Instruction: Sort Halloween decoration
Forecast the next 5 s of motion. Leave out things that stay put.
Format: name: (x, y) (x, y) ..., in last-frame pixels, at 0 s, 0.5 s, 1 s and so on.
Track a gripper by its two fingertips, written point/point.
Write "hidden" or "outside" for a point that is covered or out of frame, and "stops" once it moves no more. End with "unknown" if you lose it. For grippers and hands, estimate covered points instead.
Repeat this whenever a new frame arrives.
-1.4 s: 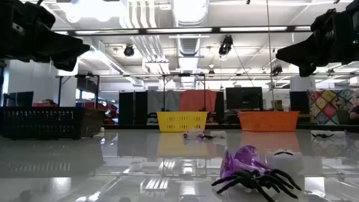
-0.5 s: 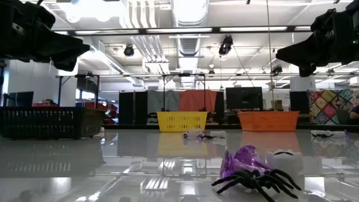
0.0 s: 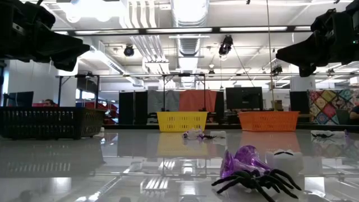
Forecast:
robot's left gripper: (88, 48)/(82, 43) (88, 48)/(82, 43) (88, 48)/(82, 43) (88, 48)/(82, 43) (88, 48)/(82, 43) (88, 48)/(82, 43) (88, 48)/(82, 43) (88, 47)/(82, 43) (88, 43)/(83, 38) (88, 41)/(83, 37) (90, 41)/(85, 37)

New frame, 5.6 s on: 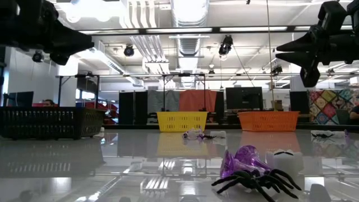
robot's left gripper: (93, 44)/(92, 40) (90, 33)/(91, 28) (91, 30)/(93, 25) (96, 33)/(98, 28) (95, 32)/(97, 27) (96, 35)/(98, 30) (96, 34)/(98, 28) (95, 31)/(97, 26) (88, 21)/(89, 15) (86, 25)/(87, 20) (86, 25)/(86, 20)
robot's right gripper: (275, 59)/(275, 64) (275, 59)/(275, 63) (275, 60)/(275, 64) (274, 56)/(273, 60) (274, 56)/(273, 60) (275, 54)/(274, 58) (273, 50)/(273, 54) (262, 42)/(264, 50) (230, 51)/(234, 61) (211, 69)/(219, 78) (213, 106)/(223, 111)

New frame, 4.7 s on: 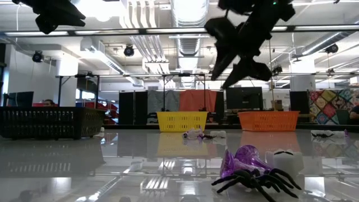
white vampire teeth: (218, 135) (218, 135) (218, 135) (219, 135) (224, 129) (238, 105) (256, 95) (267, 103) (269, 104) hidden hidden
robot's left gripper: (86, 25)/(86, 20) (85, 24)/(86, 19) (85, 25)/(85, 20) (84, 26)/(84, 21) (84, 26)/(85, 21) (85, 26)/(85, 21) (85, 26)/(85, 21) (85, 26)/(85, 21) (85, 26)/(86, 21) (88, 31)/(89, 26) (89, 45)/(89, 40)
robot's right gripper: (213, 84)/(222, 91) (212, 119)/(222, 122) (216, 133)/(227, 135) (220, 139)/(226, 139) (224, 132)/(225, 132) (244, 101)/(244, 101) (259, 97)/(259, 97) (272, 104)/(272, 104) (267, 105)/(271, 103) (261, 101)/(267, 101) (245, 87)/(251, 88)

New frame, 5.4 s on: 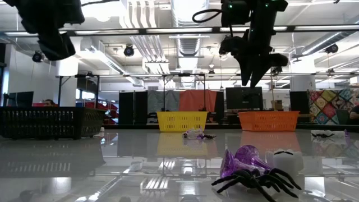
robot's left gripper: (63, 58)/(59, 49) (31, 75)/(24, 67) outside outside outside outside outside outside outside outside outside

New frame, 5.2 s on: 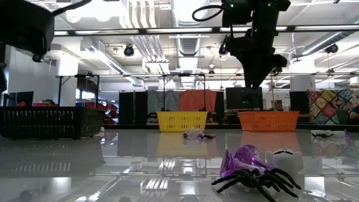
purple plastic goblet: hidden (37, 83) (49, 91) hidden hidden hidden hidden hidden hidden hidden hidden
black toy spider: (208, 137) (208, 137) (208, 137) (208, 137) (208, 137) (208, 137) (208, 137) (208, 137) (208, 137) (213, 135) (222, 135)
robot's left gripper: outside (24, 85)/(24, 85) (58, 90)/(58, 90) (47, 109)/(47, 109) (45, 112)/(46, 113) (61, 98)/(63, 98) (60, 96)/(61, 96) stops
robot's right gripper: (249, 87)/(254, 89) (250, 88)/(255, 89) (248, 87)/(254, 88) (245, 86)/(252, 88) (232, 81)/(239, 84) (223, 81)/(231, 85) (206, 108)/(214, 113) (201, 123)/(208, 127) (206, 145)/(212, 146) (217, 153)/(217, 154) (209, 117)/(209, 117)

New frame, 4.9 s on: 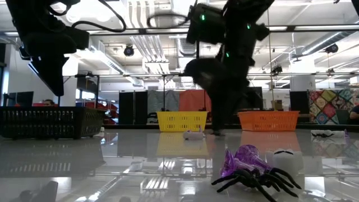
black toy spider: (217, 134) (227, 136) (227, 136) (227, 136) (230, 136) (232, 136) (213, 121) (196, 109) (192, 104) (196, 108) hidden
robot's left gripper: (59, 95)/(60, 95) (63, 87)/(64, 88) (63, 87)/(63, 87) (63, 87)/(63, 87) (63, 87)/(63, 87) (65, 75)/(65, 76) (69, 62)/(69, 61) (66, 61)/(66, 61) (68, 61)/(68, 61) (67, 61)/(69, 61) (69, 65)/(72, 64)
robot's right gripper: (211, 123)/(211, 123) (213, 115)/(213, 115) (221, 117)/(226, 119) (226, 137)/(233, 137) (232, 144)/(235, 144) (226, 134)/(227, 134) (205, 111)/(205, 111) (192, 102)/(192, 102) (194, 102)/(194, 102) (193, 102)/(194, 102) (190, 100)/(192, 101)

